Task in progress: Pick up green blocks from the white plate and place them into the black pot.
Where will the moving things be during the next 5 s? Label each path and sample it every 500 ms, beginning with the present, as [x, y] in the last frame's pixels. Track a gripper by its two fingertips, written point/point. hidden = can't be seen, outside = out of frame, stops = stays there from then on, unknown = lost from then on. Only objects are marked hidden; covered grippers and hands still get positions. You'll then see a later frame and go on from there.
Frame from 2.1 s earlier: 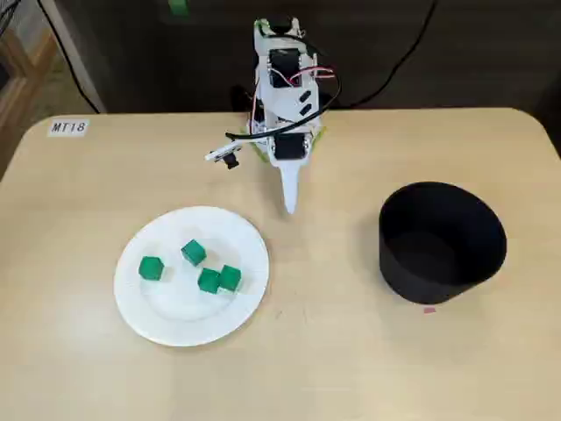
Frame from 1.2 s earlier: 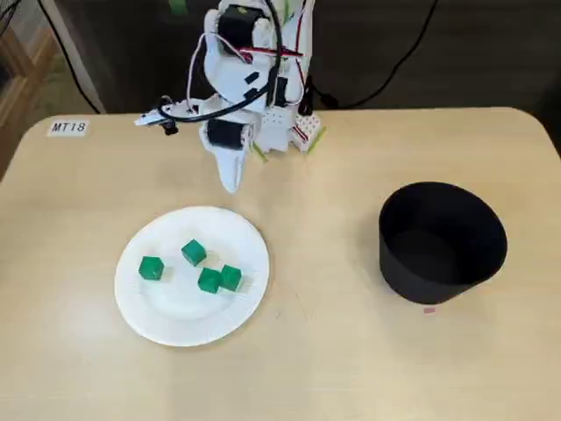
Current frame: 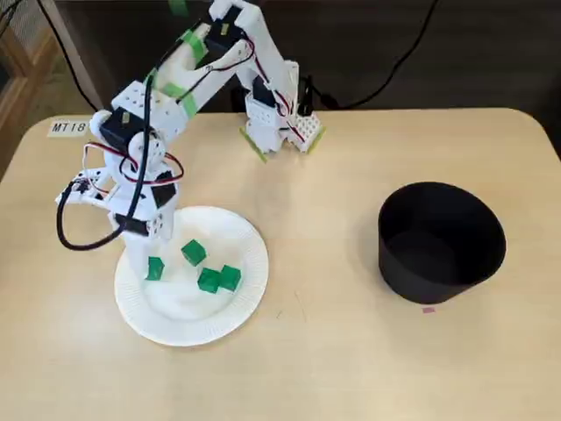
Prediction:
green block: [151, 268] [151, 268] [154, 263] [148, 266] [244, 249] [413, 226] [450, 236] [451, 253] stops
gripper: [164, 241]/[144, 275] [163, 245]/[141, 283] [161, 255]/[146, 281] [159, 267]/[154, 279] [292, 235]/[293, 240] [450, 219]/[461, 221] [443, 229]/[468, 232] [301, 223]/[301, 223] [224, 203]/[223, 203] [221, 208]/[185, 241] [212, 230]/[181, 263]

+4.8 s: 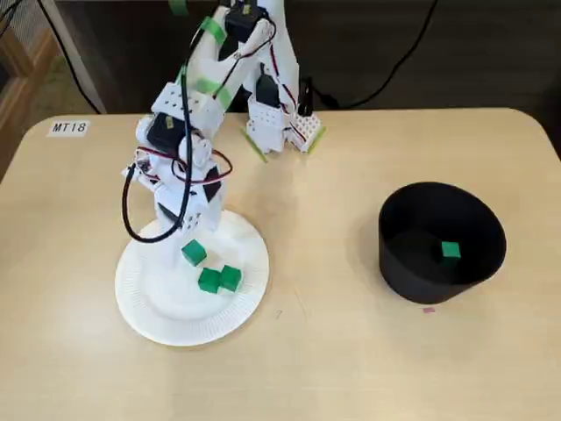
green block: [451, 253] [451, 253] [451, 253] [451, 253] [451, 253] [443, 247] stops
green block: [194, 253] [194, 253] [166, 253] [404, 215] [432, 259] [419, 261] [410, 255] stops
green block: [230, 278] [230, 278] [230, 278] [230, 278] [230, 278] [230, 278] [230, 278] [230, 278] [230, 278] [230, 278] [295, 264]
gripper: [213, 224]/[178, 259] [208, 244]/[186, 266] [173, 256]/[162, 265] [405, 222]/[410, 222] [452, 223]/[467, 222] [410, 220]/[412, 220] [286, 209]/[286, 209] [244, 235]/[241, 246] [238, 248]/[226, 285] [237, 263]/[225, 299] [225, 278]/[221, 290]

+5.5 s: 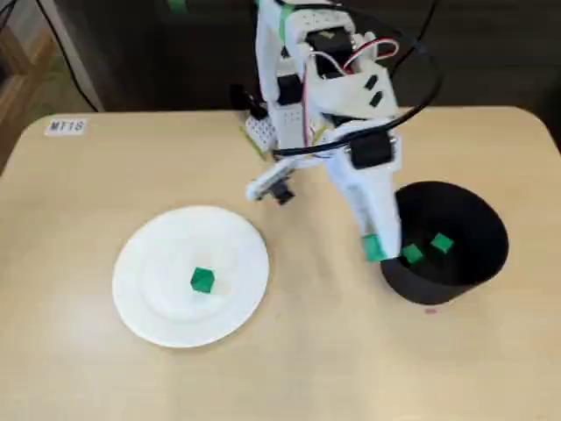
green block: [377, 247] [421, 235] [437, 246] [436, 256] stops
green block: [203, 280] [203, 280] [203, 280] [203, 280] [203, 280] [203, 280] [207, 278] [227, 257] [367, 201] [434, 193] [446, 202]
gripper: [375, 258]/[382, 258] [444, 232]/[456, 231] [443, 228]/[478, 224] [267, 229]/[267, 229] [215, 247]/[208, 266] [209, 264]/[196, 302] [201, 276]/[197, 288] [194, 284]/[190, 289] [386, 198]/[391, 187] [435, 199]/[445, 193] [457, 210]/[475, 211]

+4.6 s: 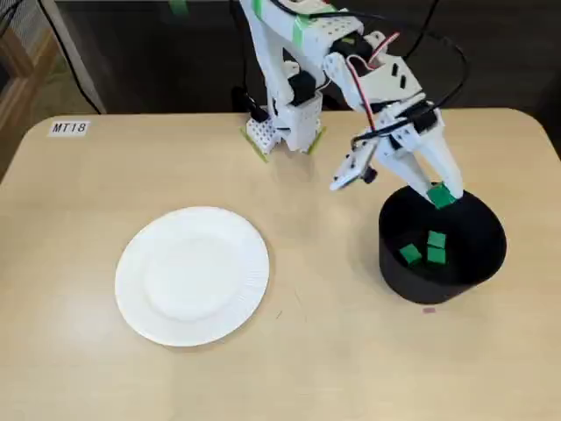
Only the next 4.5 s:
green block: [442, 195] [448, 203] [438, 240] [431, 250] [427, 251] stops
gripper: [445, 202]/[458, 197] [449, 210]/[466, 212] [439, 208]/[512, 221] [413, 166]/[413, 166] [315, 113]/[315, 113] [299, 200]/[299, 200] [285, 209]/[285, 209] stops

